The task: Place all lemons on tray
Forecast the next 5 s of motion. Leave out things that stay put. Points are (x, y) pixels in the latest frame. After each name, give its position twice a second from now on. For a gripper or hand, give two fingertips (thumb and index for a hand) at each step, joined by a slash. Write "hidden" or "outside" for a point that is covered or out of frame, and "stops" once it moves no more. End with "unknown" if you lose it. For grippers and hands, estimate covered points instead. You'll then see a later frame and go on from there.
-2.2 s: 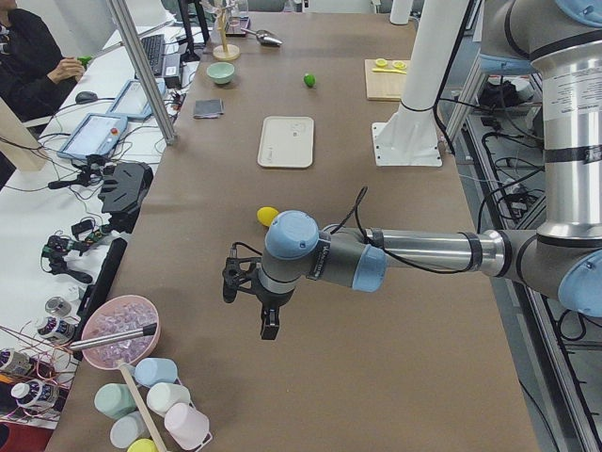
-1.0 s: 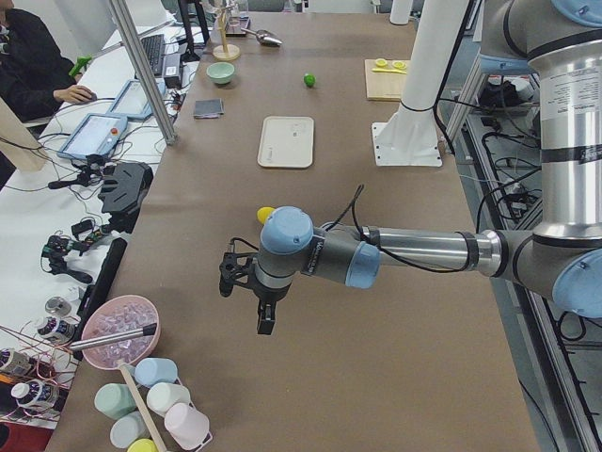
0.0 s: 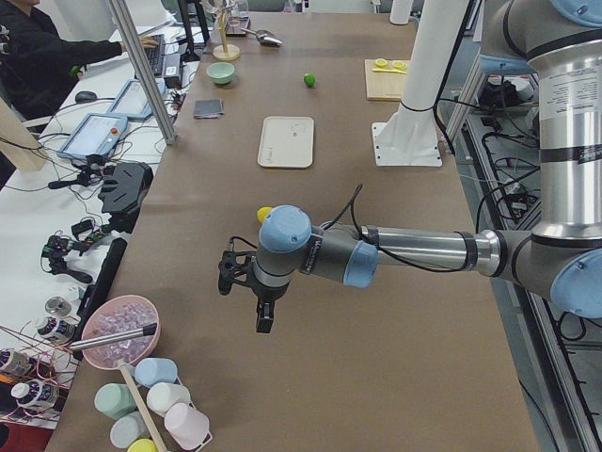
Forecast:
person's hand: (149, 40)/(158, 43) (127, 56)/(136, 60) (106, 73)/(114, 78) (84, 89)/(92, 95) stops
robot's left gripper: (260, 326)/(263, 291) (260, 326)/(263, 291) (260, 326)/(263, 291) (251, 313)/(257, 280) (241, 297)/(249, 265) (235, 289)/(245, 259) (219, 271)/(231, 243) (214, 252)/(225, 226) (209, 238)/(221, 213) (206, 221)/(218, 197) (216, 209)/(229, 187)
robot's right gripper: (309, 8)/(309, 1) (308, 8)/(309, 1) (308, 8)/(308, 1) (306, 7)/(306, 1) (300, 12)/(299, 6) (294, 14)/(293, 8) (292, 18)/(292, 13) (288, 35)/(293, 30) (290, 53)/(298, 47) (300, 68)/(309, 62) (304, 75)/(312, 68)

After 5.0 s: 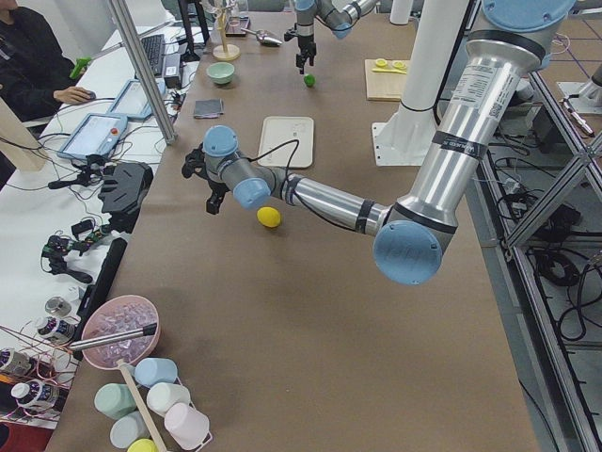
green lime: (309, 80) (309, 80) (309, 80) (305, 80) (296, 81) (288, 81) (286, 81) (285, 81) (285, 82) (284, 88) (283, 95)
robot's left gripper: (216, 210)/(228, 188) (217, 204)/(229, 183) (216, 203)/(229, 181) (219, 203)/(232, 182) (229, 209)/(240, 187) (240, 219)/(252, 199) (250, 224)/(262, 204) (256, 224)/(268, 205) (258, 225)/(270, 208) (263, 217)/(271, 204) (261, 189)/(267, 175)
robot's right gripper: (304, 75)/(312, 67) (307, 81)/(315, 73) (309, 86)/(317, 78) (304, 84)/(310, 79) (296, 86)/(301, 82) (291, 87)/(294, 83) (289, 86)/(291, 83) (289, 87)/(291, 84) (290, 87)/(290, 84) (291, 90)/(292, 87) (289, 100)/(289, 96)

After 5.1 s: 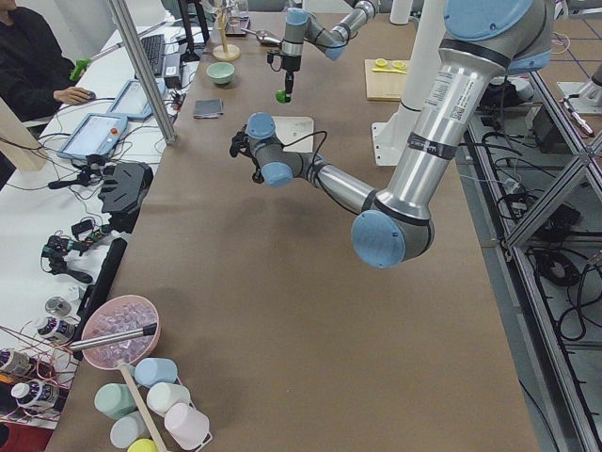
yellow lemon: hidden hidden hidden hidden (285, 140) (286, 143) (283, 148) (281, 152) hidden hidden hidden
green lime: (283, 96) hidden hidden hidden hidden hidden hidden hidden hidden (283, 123) (283, 123)
robot's left gripper: (260, 182)/(266, 168) (264, 159)/(269, 144) (270, 150)/(274, 136) (275, 146)/(279, 132) (283, 145)/(285, 132) (282, 149)/(284, 137) (278, 153)/(281, 137) (269, 154)/(275, 136) (260, 164)/(270, 146) (253, 205)/(264, 184) (241, 272)/(256, 247)
robot's right gripper: (288, 102)/(288, 98) (285, 117)/(285, 112) (289, 125)/(289, 119) (286, 125)/(286, 117) (277, 108)/(277, 101) (273, 96)/(274, 90) (273, 94)/(273, 88) (271, 81)/(270, 76) (276, 61)/(272, 56) (277, 43)/(274, 37) (281, 27)/(276, 21)

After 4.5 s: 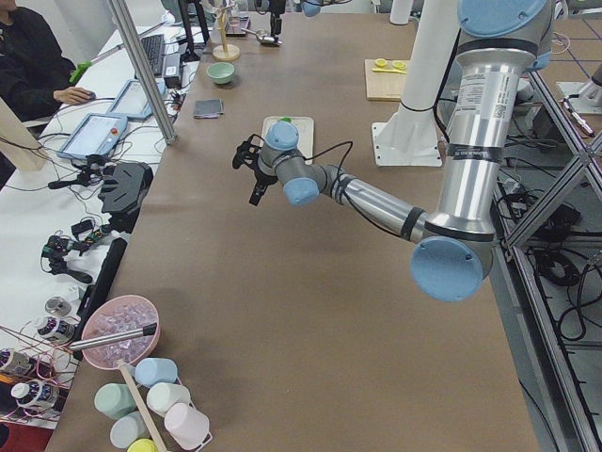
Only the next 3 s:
robot's left gripper: (253, 210)/(264, 188) (239, 277)/(254, 252) (230, 297)/(243, 267) (249, 310)/(259, 278) (262, 317)/(269, 285) (263, 320)/(270, 287) (264, 322)/(271, 289)
robot's right gripper: (277, 41)/(274, 35) (282, 26)/(276, 19) (289, 12)/(284, 5) (304, 5)/outside (314, 3)/outside stops

